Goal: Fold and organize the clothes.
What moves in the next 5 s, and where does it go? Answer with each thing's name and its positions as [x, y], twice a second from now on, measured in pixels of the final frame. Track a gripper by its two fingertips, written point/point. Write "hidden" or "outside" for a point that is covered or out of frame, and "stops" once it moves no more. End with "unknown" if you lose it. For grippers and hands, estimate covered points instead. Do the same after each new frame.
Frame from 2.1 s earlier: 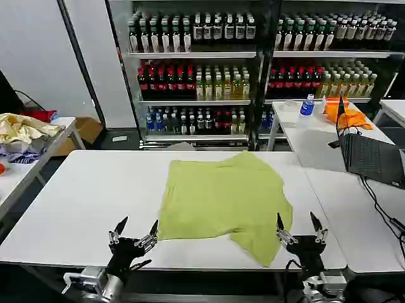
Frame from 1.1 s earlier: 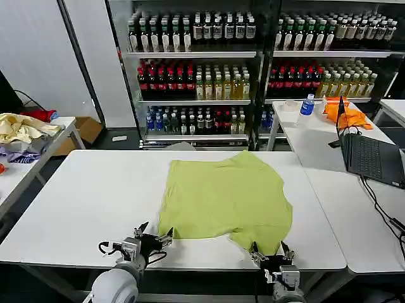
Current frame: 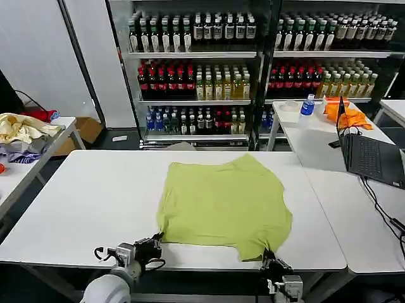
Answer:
lime green t-shirt: [227, 206] [230, 208] [229, 204] [228, 201] [228, 199] [228, 198] [228, 198] [228, 198] [228, 198] [229, 201] [231, 206]
robot's left gripper: [163, 232]/[163, 232] [159, 228]/[160, 228] [161, 224]/[161, 224] [165, 219]/[165, 219] [168, 214]/[168, 214] [158, 205]/[178, 209] [156, 205]/[176, 209] [157, 215]/[177, 218] [168, 219]/[169, 220] [169, 225]/[170, 225] [169, 229]/[170, 229]
robot's right gripper: [270, 247]/[270, 247] [288, 231]/[288, 231] [287, 216]/[287, 216] [279, 201]/[279, 201] [272, 204]/[272, 204] [260, 211]/[280, 204] [267, 212]/[288, 206] [282, 224]/[304, 222] [289, 226]/[289, 226] [288, 229]/[288, 229] [291, 237]/[291, 237]

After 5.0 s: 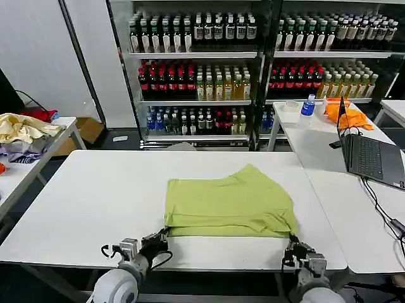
lime green t-shirt: [231, 206] [231, 223] [232, 225] [232, 225] [232, 225] [232, 225] [231, 225] [231, 225] [230, 225] [230, 226] [230, 233]
robot's left gripper: [169, 229]/[170, 229] [153, 241]/[174, 244] [144, 238]/[166, 241] [137, 221]/[159, 224] [151, 202]/[171, 204] [161, 191]/[180, 194] [174, 194]/[174, 194] [175, 197]/[175, 197] [172, 194]/[173, 194] [170, 194]/[171, 194] [173, 207]/[173, 207]
robot's right gripper: [291, 237]/[291, 237] [286, 253]/[311, 250] [297, 243]/[324, 240] [291, 211]/[316, 210] [268, 186]/[288, 186] [251, 174]/[269, 174] [253, 178]/[253, 178] [253, 183]/[253, 183] [258, 173]/[258, 173] [268, 175]/[268, 175] [285, 194]/[285, 194]

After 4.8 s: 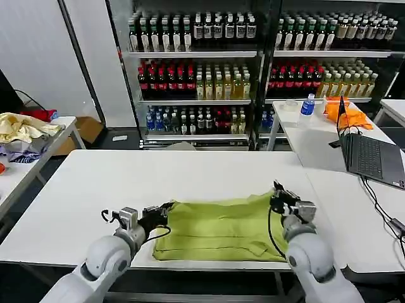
lime green t-shirt: [230, 230] [232, 237] [232, 239] [232, 239] [232, 239] [232, 239] [232, 239] [232, 239] [217, 237] [166, 231] [177, 231]
robot's left gripper: [173, 201]/[173, 201] [173, 218]/[173, 219] [171, 225]/[172, 226] [157, 219]/[177, 226] [151, 225]/[172, 230] [153, 233]/[175, 234] [166, 234]/[167, 234] [170, 240]/[170, 240] [155, 234]/[156, 234] [107, 211]/[108, 211] [118, 195]/[119, 195]
robot's right gripper: [278, 185]/[278, 185] [289, 205]/[289, 205] [288, 216]/[288, 216] [277, 214]/[300, 215] [286, 214]/[311, 215] [288, 216]/[314, 217] [289, 215]/[315, 216] [290, 214]/[316, 215] [291, 212]/[317, 213] [294, 211]/[318, 212] [296, 214]/[318, 214]

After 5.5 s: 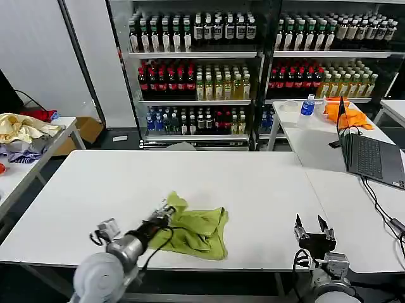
lime green t-shirt: [189, 231] [189, 232] [190, 233] [190, 233] [190, 233] [191, 233] [191, 232] [162, 219] [93, 195] [109, 211] [132, 204]
robot's left gripper: [167, 203]/[168, 203] [196, 217]/[213, 212] [206, 216]/[223, 213] [165, 215]/[182, 211] [150, 223]/[167, 218] [166, 222]/[166, 221] [169, 225]/[169, 224] [157, 209]/[157, 209] [85, 171]/[86, 171] [111, 199]/[112, 199] [147, 200]/[148, 200]
robot's right gripper: [297, 215]/[318, 216] [299, 215]/[319, 216] [296, 215]/[315, 215] [296, 215]/[315, 215] [300, 216]/[320, 217] [303, 218]/[323, 219] [304, 218]/[324, 219] [307, 215]/[328, 216] [306, 211]/[327, 213] [309, 213]/[330, 214] [310, 215]/[330, 217]

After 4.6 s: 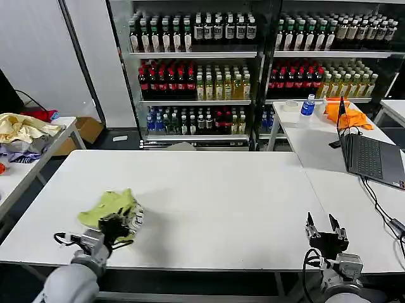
lime green t-shirt: [113, 214] [137, 201] [104, 184] [97, 191] [132, 201] [154, 203] [178, 203] [193, 206] [198, 208] stops
robot's left gripper: [120, 204]/[120, 204] [150, 195]/[151, 195] [100, 168]/[101, 168] [85, 173]/[85, 174] [143, 192]/[143, 192] [167, 195]/[167, 196] [205, 202]/[206, 202] [213, 194]/[230, 192] [193, 186]/[209, 183] [148, 188]/[167, 185] [136, 190]/[156, 187]
robot's right gripper: [309, 213]/[330, 214] [309, 215]/[330, 217] [312, 216]/[333, 217] [316, 218]/[337, 220] [319, 220]/[340, 222] [319, 220]/[340, 223] [317, 220]/[338, 222] [310, 217]/[337, 220] [285, 208]/[309, 212] [238, 196]/[256, 201] [227, 195]/[227, 195]

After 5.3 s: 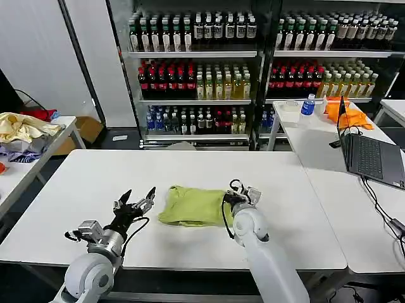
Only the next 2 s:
lime green t-shirt: [199, 207] [206, 203] stops
robot's right gripper: [230, 192]/[230, 192] [230, 181]/[235, 182] [231, 176]/[250, 175] [259, 185]/[282, 184] [279, 200]/[306, 200]

